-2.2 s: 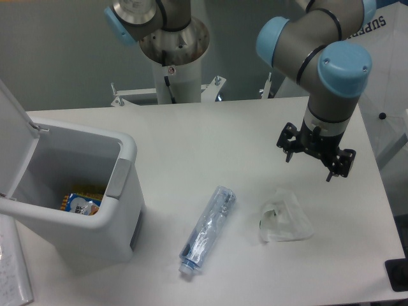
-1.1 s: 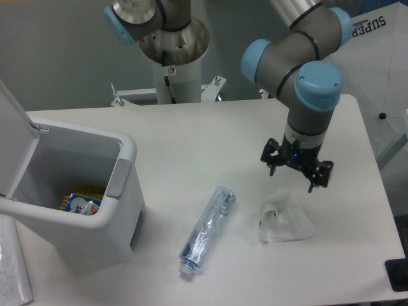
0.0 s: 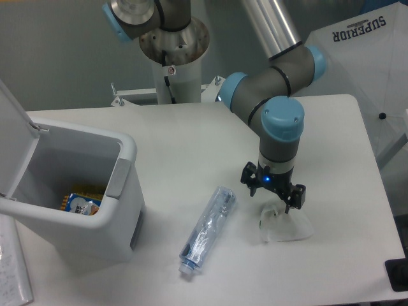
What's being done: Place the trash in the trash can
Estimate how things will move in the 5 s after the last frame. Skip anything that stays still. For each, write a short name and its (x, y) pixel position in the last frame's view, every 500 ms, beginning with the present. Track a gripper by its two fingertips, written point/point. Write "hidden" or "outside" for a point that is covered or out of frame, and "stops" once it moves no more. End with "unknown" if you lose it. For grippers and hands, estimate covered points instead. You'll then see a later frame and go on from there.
crumpled white plastic bag: (285, 219) (285, 219) (285, 219) (292, 220) (291, 228) (276, 241) (222, 227) (158, 206) (98, 188) (47, 178) hidden
gripper: (288, 209)/(256, 194) (284, 213)/(252, 198) (280, 214)/(258, 204) (277, 214)/(267, 210) (275, 217)/(272, 216) (268, 224)/(264, 223) (235, 220)/(230, 220) (170, 190)/(166, 189) (77, 161)/(73, 159) (26, 152)/(19, 147) (53, 160)/(5, 130)

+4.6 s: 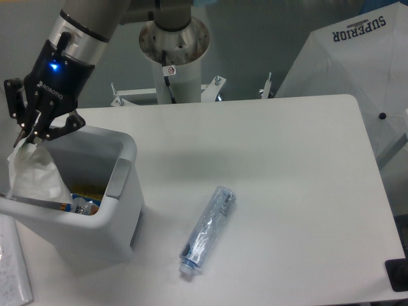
gripper: (28, 153)/(14, 144) (62, 162)/(13, 133) (131, 173)/(81, 151) (191, 230)/(144, 215) (237, 264)/(195, 256) (233, 264)/(195, 257) (215, 266)/(178, 259) (213, 265)/(177, 258) (207, 267)/(172, 259) (207, 273)/(173, 265) (202, 276)/(181, 271)

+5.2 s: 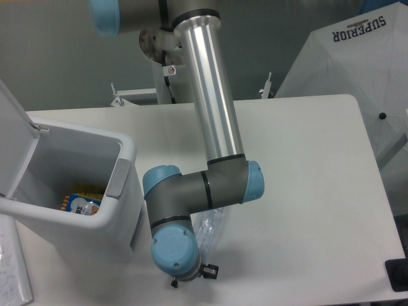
clear plastic bottle: (205, 231) (208, 228) (221, 221) (206, 231) (171, 224) (116, 192) (71, 164) (52, 157) (64, 176) (84, 200) (84, 201)
gripper: (199, 274)/(186, 271) (192, 266)/(192, 266) (212, 266)/(212, 266) (200, 270)/(200, 270) (163, 252)/(163, 252) (91, 206)/(91, 206) (35, 164)/(33, 162) (10, 146)/(7, 143) (36, 182)/(7, 149) (77, 191)/(38, 147) (205, 196)/(159, 161)

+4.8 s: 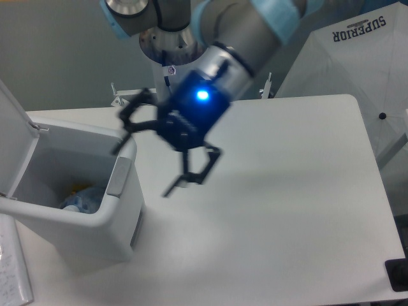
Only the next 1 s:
gripper: (159, 193)/(114, 154) (269, 215)/(222, 190) (317, 213)/(271, 203)

